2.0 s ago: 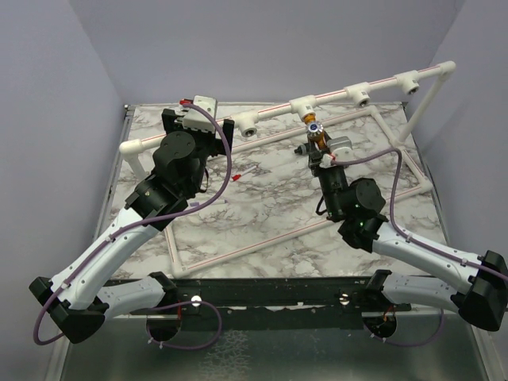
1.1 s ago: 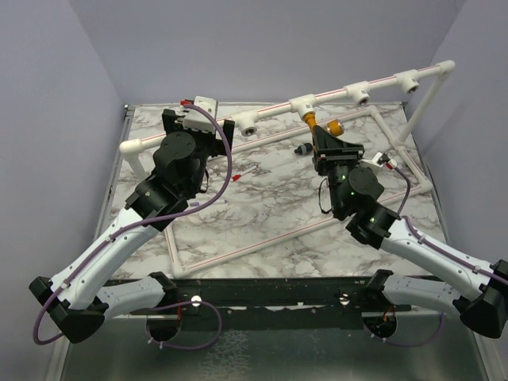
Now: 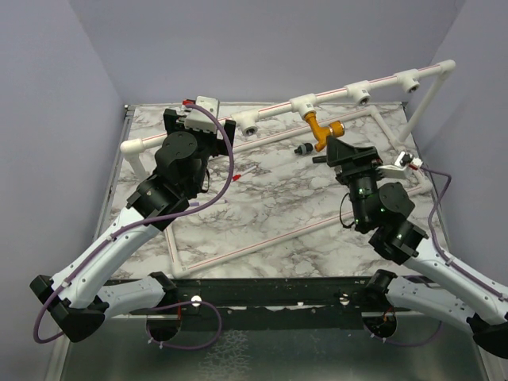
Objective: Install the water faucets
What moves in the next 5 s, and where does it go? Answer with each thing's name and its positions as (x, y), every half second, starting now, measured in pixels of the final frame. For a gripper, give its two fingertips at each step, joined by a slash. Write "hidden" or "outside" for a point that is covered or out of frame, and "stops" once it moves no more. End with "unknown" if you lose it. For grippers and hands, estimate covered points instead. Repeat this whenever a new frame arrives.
orange faucet with chrome knob: (323, 131) (323, 131) (323, 131) (323, 131) (323, 131) (322, 131) (318, 132) (315, 133) stops
robot's right gripper: (329, 136)/(341, 150) (336, 141)/(367, 136) (335, 156)/(359, 133) (324, 141)/(334, 121) (322, 133)/(326, 124) (322, 132)/(326, 128) (312, 136)/(320, 133) (310, 135)/(314, 137) (311, 135)/(311, 140) (314, 133)/(311, 141) (323, 138)/(325, 157)

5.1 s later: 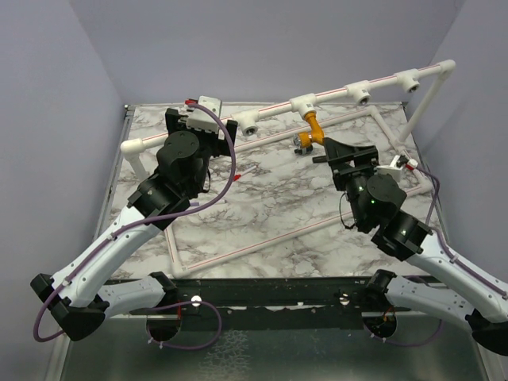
robot's right gripper: (327, 138)/(332, 156) (336, 136)/(361, 141) (331, 154)/(359, 131) (319, 153)/(331, 129) (313, 138)/(321, 121) (310, 131)/(311, 128) (308, 131)/(314, 126) (309, 128)/(318, 127) (315, 129)/(319, 133) (313, 131)/(314, 138) (316, 129)/(318, 137)

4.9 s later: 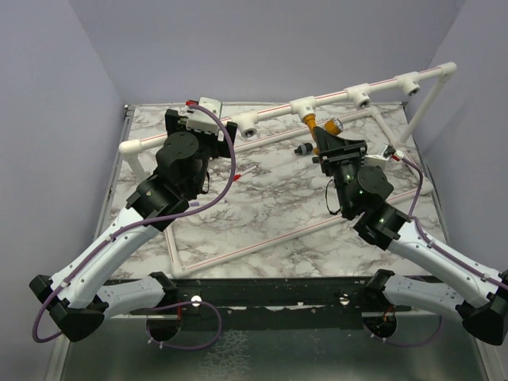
robot's left gripper: (190, 118)/(227, 127) (192, 118)/(228, 127) (192, 118)/(228, 127) (192, 118)/(228, 127) (191, 118)/(228, 127) (190, 118)/(227, 127) (191, 117)/(228, 126) (192, 117)/(229, 126) (197, 115)/(233, 124) (215, 106)/(251, 120) (212, 105)/(246, 129)
robot's right gripper: (314, 130)/(316, 138) (312, 135)/(322, 143) (313, 129)/(326, 137) (314, 122)/(325, 129) (316, 122)/(320, 126) (315, 122)/(317, 128) (316, 121)/(322, 129) (323, 116)/(340, 125) (347, 115)/(372, 121) (364, 134)/(397, 142) (340, 165)/(372, 166)

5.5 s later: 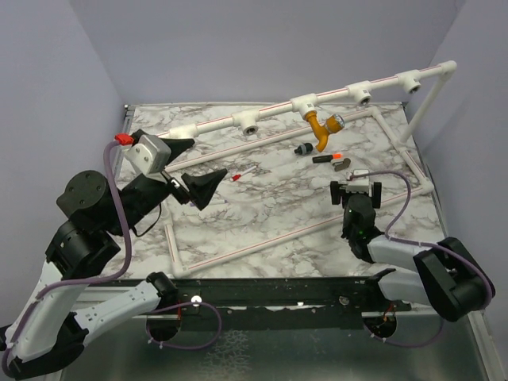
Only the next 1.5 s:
robot's left gripper: (196, 139)/(227, 167) (201, 152)/(229, 182) (204, 154)/(230, 187) (205, 156)/(231, 189)

